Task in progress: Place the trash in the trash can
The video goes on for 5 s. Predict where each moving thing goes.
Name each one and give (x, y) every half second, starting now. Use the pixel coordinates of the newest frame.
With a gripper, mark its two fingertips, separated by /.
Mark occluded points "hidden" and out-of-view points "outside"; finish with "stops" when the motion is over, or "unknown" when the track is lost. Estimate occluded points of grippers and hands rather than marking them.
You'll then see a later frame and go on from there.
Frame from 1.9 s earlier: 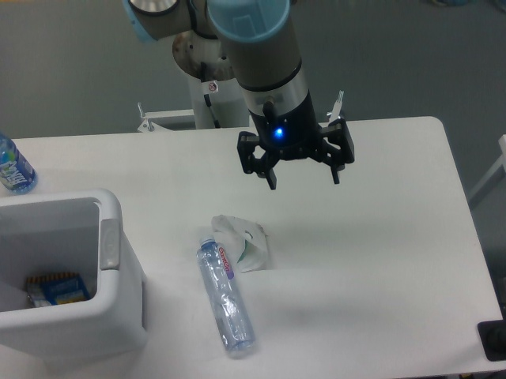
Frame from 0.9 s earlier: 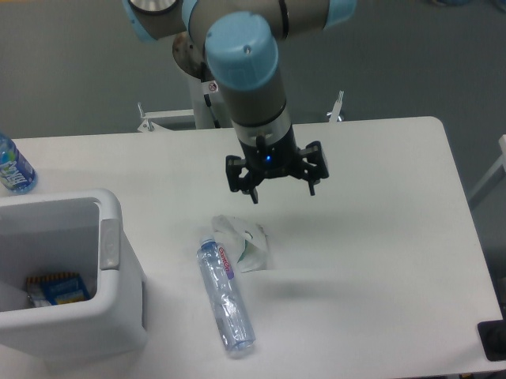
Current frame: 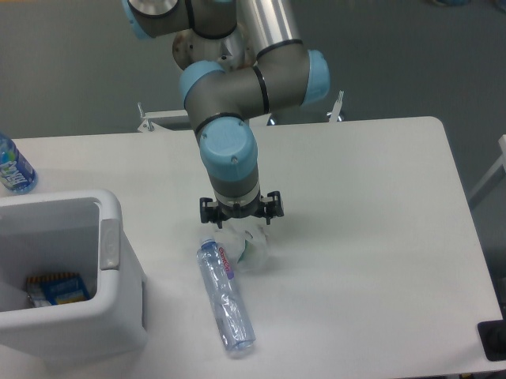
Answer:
crumpled white plastic wrapper: (243, 243) (244, 244) (248, 245) (255, 245) (274, 239) (233, 234) (193, 228) (123, 230) (57, 241) (68, 273) (80, 294)
gripper: (267, 220)/(223, 223) (265, 226)/(223, 230) (253, 232)/(241, 234) (248, 227)/(248, 227) (278, 210)/(278, 210) (285, 201)/(285, 201) (211, 191)/(211, 191) (129, 188)/(129, 188) (73, 199)/(73, 199) (55, 218)/(34, 211) (128, 229)/(60, 214)

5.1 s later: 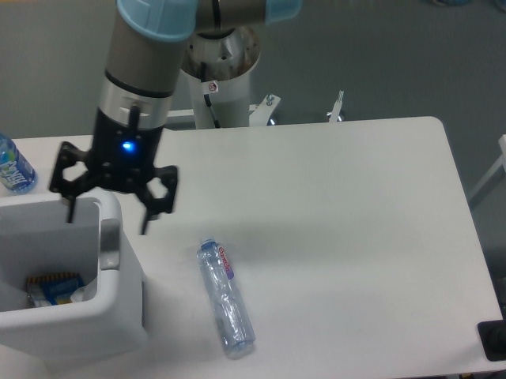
gripper: (137, 228)/(70, 216) (249, 232)/(187, 236) (279, 277)/(224, 284) (287, 307)/(239, 315) (277, 321)/(231, 329) (266, 327)/(221, 335) (261, 329)/(217, 337) (260, 333)/(217, 340) (255, 334)/(220, 340) (253, 334)/(224, 339) (252, 334)/(227, 338)

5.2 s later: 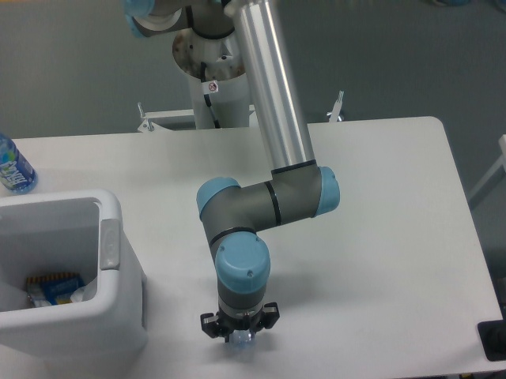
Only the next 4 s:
clear empty plastic bottle: (232, 291) (245, 290) (261, 289) (203, 279) (128, 265) (67, 267) (34, 275) (57, 274) (77, 269)
gripper: (253, 334)/(228, 338) (275, 333)/(246, 338) (302, 331)/(265, 339) (243, 309)/(199, 314) (153, 296)/(103, 296) (61, 298)/(8, 293) (28, 321)/outside (46, 318)/outside (173, 290)/(97, 298)

